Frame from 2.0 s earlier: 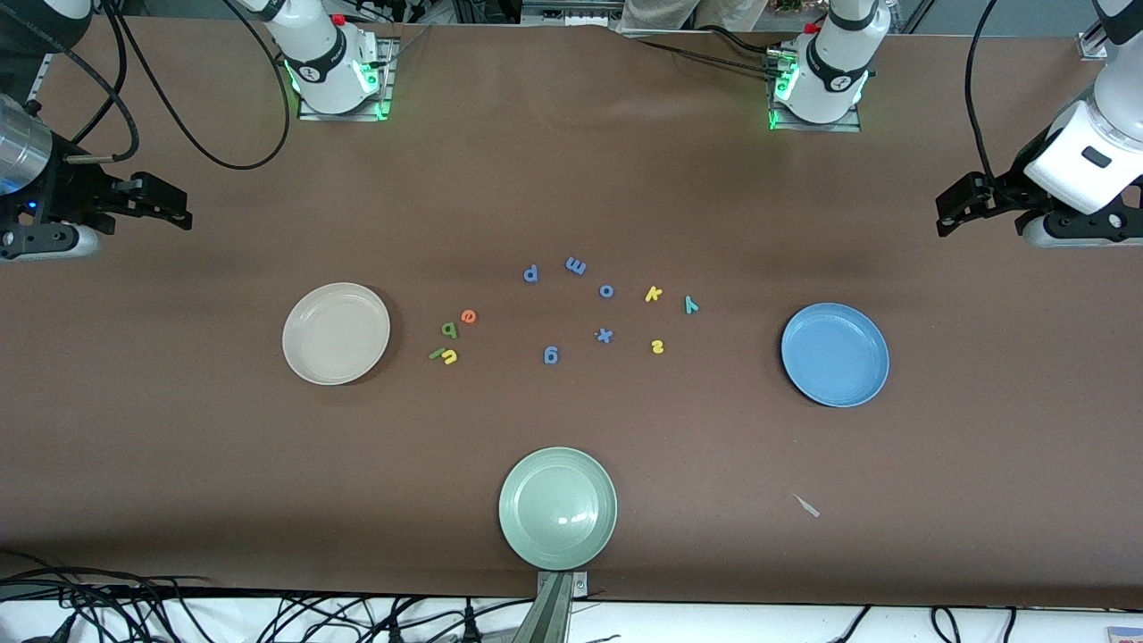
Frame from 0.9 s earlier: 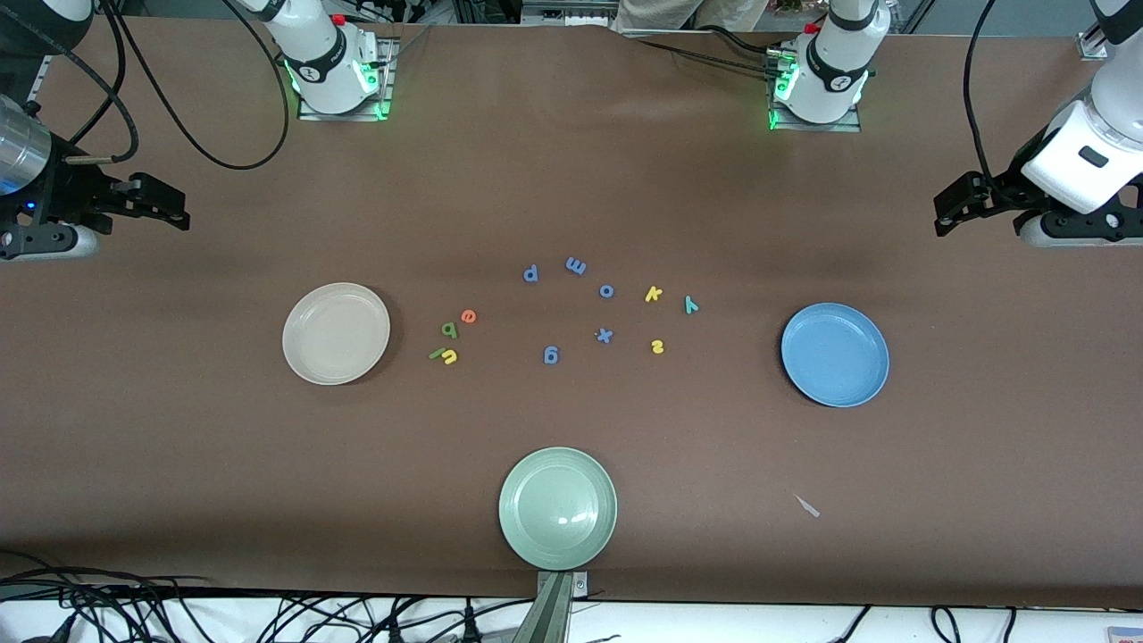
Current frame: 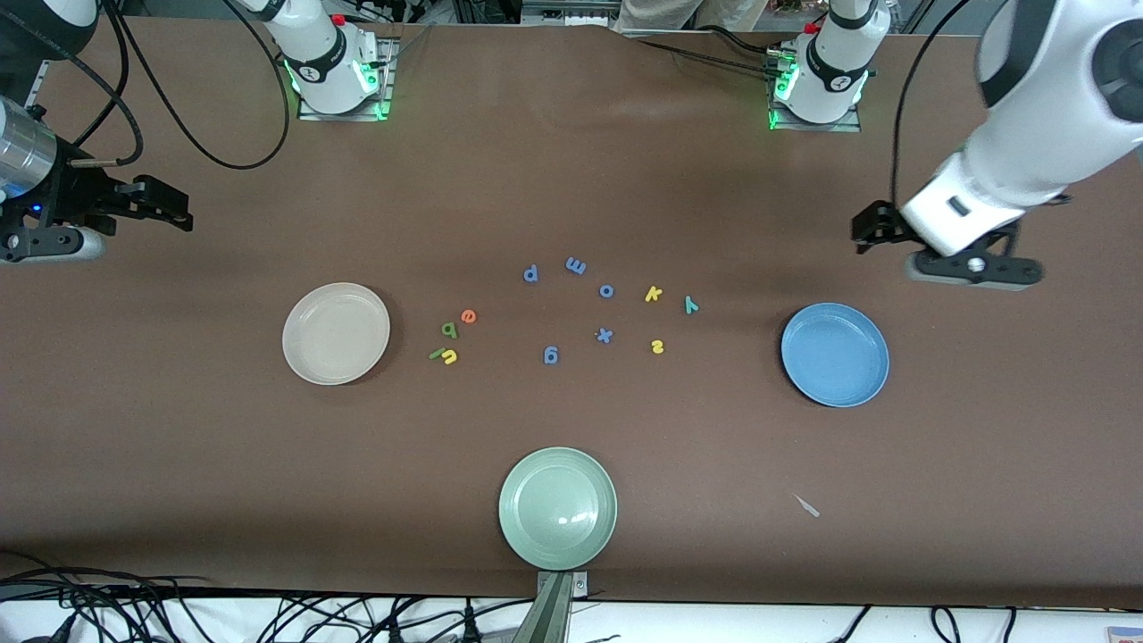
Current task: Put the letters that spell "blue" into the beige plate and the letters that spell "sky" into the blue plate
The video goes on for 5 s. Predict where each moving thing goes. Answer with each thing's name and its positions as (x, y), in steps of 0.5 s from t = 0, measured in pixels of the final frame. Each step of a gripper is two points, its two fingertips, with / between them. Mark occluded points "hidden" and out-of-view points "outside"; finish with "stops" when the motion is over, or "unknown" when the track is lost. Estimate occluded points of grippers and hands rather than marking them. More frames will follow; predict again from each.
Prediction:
robot's left gripper: (861, 247)/(929, 254) (774, 294)/(832, 306) (694, 309)/(745, 322) (683, 335)/(730, 345) (655, 339)/(700, 346) (647, 345)/(684, 348) (648, 347)/(676, 349) (652, 348)/(673, 349) (669, 340)/(680, 341) (780, 331)/(792, 334) (817, 318)/(840, 329)
robot's right gripper: (118, 229)/(188, 225) (130, 236)/(198, 232) (184, 262)/(249, 260) (310, 298)/(367, 301) (374, 326)/(426, 333) (410, 359)/(458, 363) (430, 363)/(478, 361) (429, 368)/(476, 361) (430, 364)/(475, 354) (437, 363)/(474, 354) (445, 363)/(467, 357)

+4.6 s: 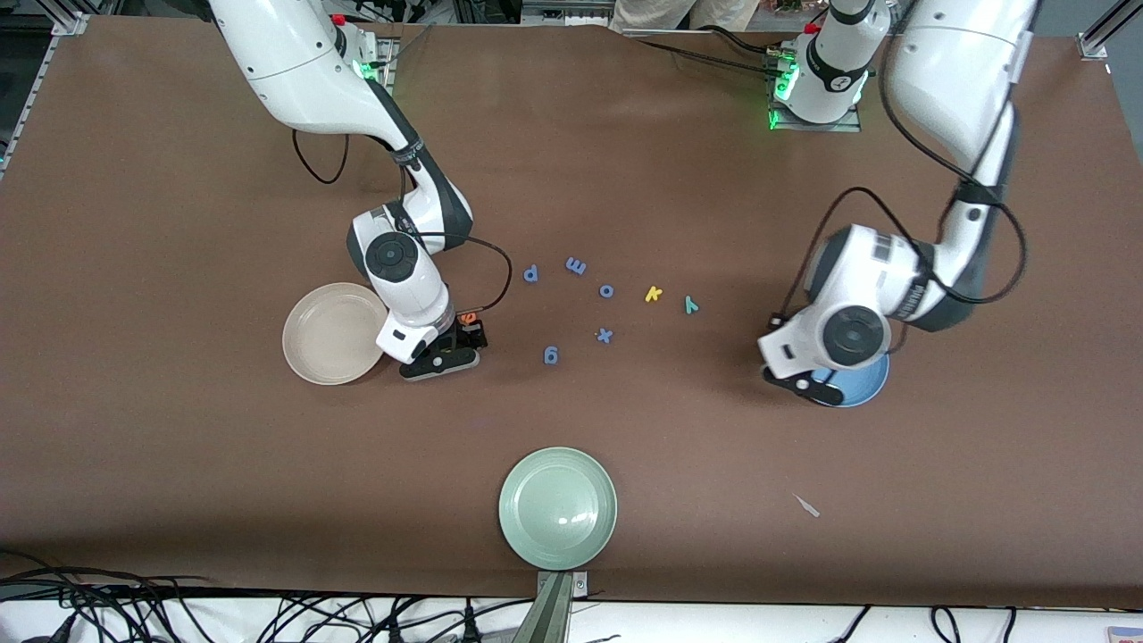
teal letter y: (689, 305) hidden hidden hidden hidden hidden hidden hidden hidden hidden (823, 330)
robot's left gripper: (796, 330)/(807, 334) (809, 315)/(836, 328) (745, 302)/(792, 316) (687, 304)/(733, 306) (676, 307)/(712, 307) (682, 310)/(701, 309) (716, 310)/(729, 311) (815, 322)/(829, 329) (776, 311)/(817, 333) (713, 299)/(760, 308) (658, 297)/(703, 291)
robot's right gripper: (438, 363)/(473, 355) (446, 363)/(466, 358) (436, 362)/(452, 358) (373, 371)/(390, 365) (351, 358)/(371, 352) (382, 355)/(420, 349) (412, 350)/(449, 353) (425, 353)/(457, 358) (433, 347)/(464, 352) (439, 347)/(455, 350) (443, 349)/(448, 350)

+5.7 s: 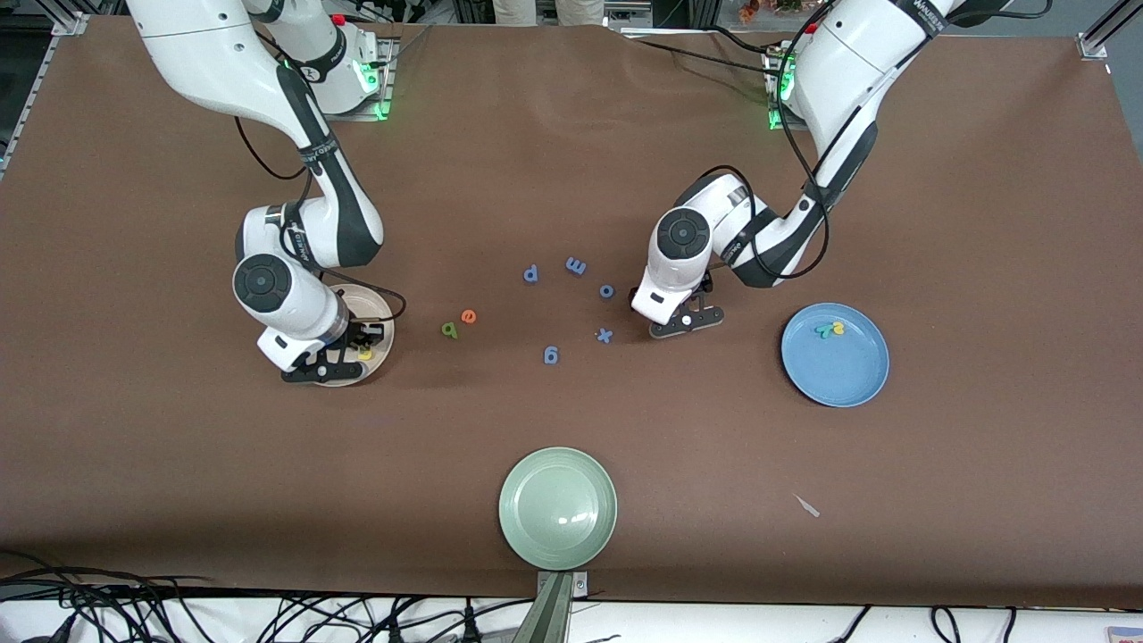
green letter b: (450, 329) (450, 329) (450, 329) hidden hidden hidden (371, 338) stops
robot's left gripper: (646, 306)/(689, 295) (645, 305)/(688, 294) (640, 304)/(671, 293) (641, 302)/(664, 292) (648, 301)/(665, 293) (719, 304)/(739, 301) (793, 319)/(813, 326) (808, 326)/(845, 348) (844, 323)/(895, 352) (911, 261)/(984, 284) (922, 249)/(995, 264)
robot's right gripper: (356, 346)/(366, 345) (372, 331)/(408, 330) (421, 324)/(462, 327) (429, 330)/(464, 332) (436, 333)/(457, 334) (427, 335)/(440, 335) (354, 342)/(370, 340) (389, 323)/(433, 325) (448, 314)/(491, 318) (452, 317)/(480, 320) (445, 324)/(458, 324)

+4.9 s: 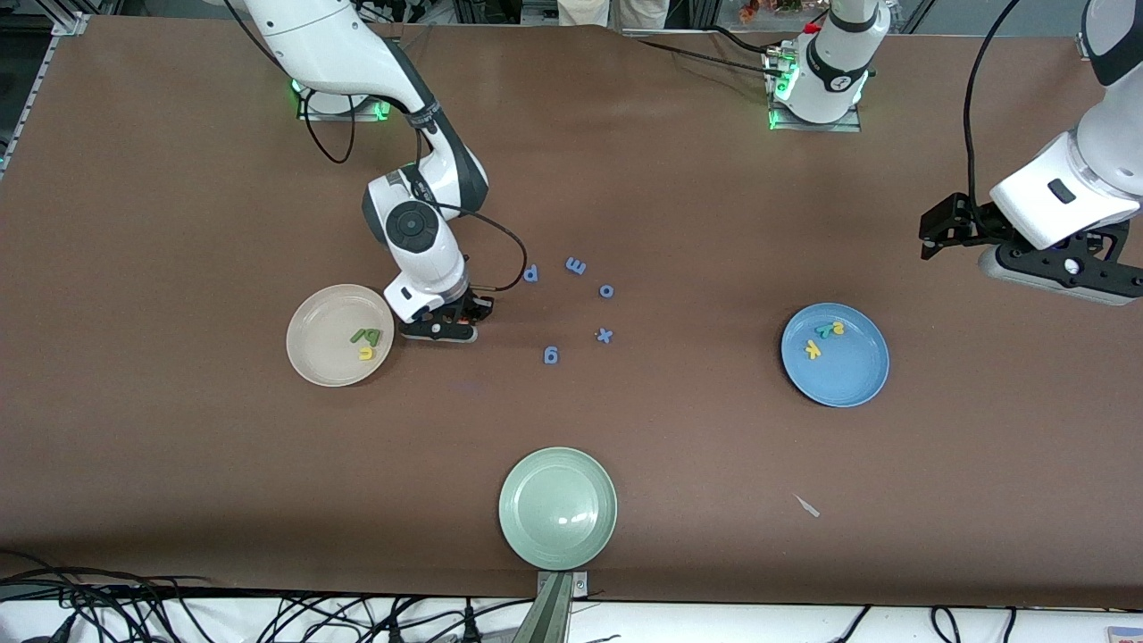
robot's left gripper: (926, 252)/(1002, 270) (916, 251)/(987, 259) (933, 251)/(1004, 256) (930, 238)/(1000, 240) (927, 229)/(997, 226) stops
robot's right gripper: (457, 321)/(470, 322) (371, 327)/(386, 326) (342, 313)/(373, 311) (326, 317)/(379, 312) (314, 322)/(369, 316) (315, 321)/(370, 316) (315, 321)/(370, 316) (312, 327)/(368, 321) (270, 331)/(328, 325) (252, 330)/(313, 322) (210, 274)/(278, 265)

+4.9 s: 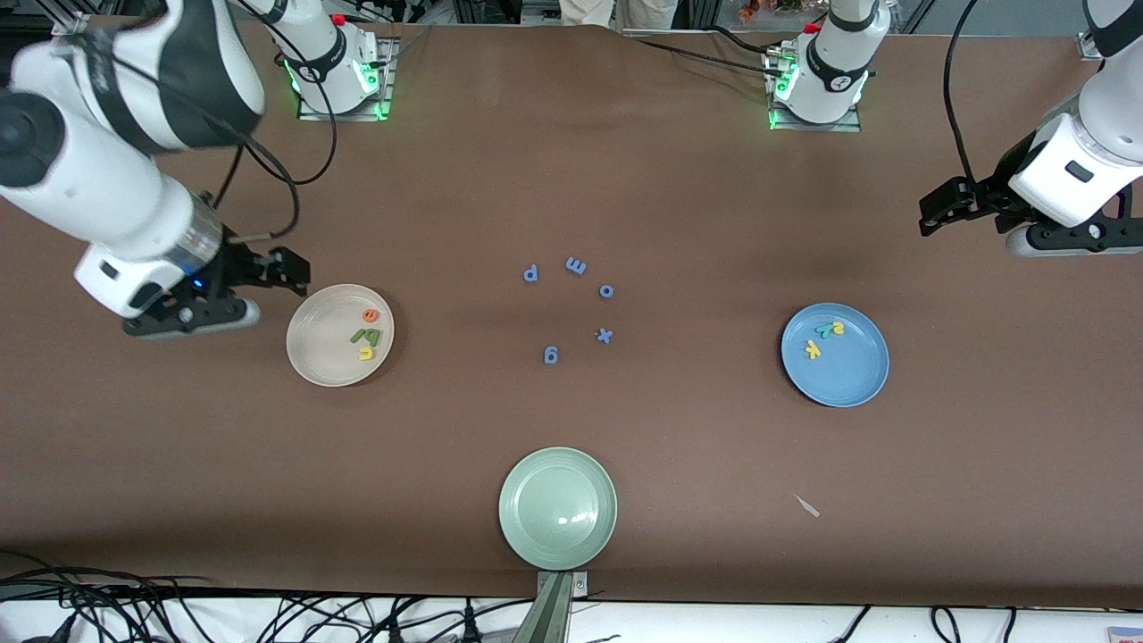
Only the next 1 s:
robot's right gripper: (235, 299)/(300, 290) (143, 212)/(217, 207) (153, 223)/(225, 217)

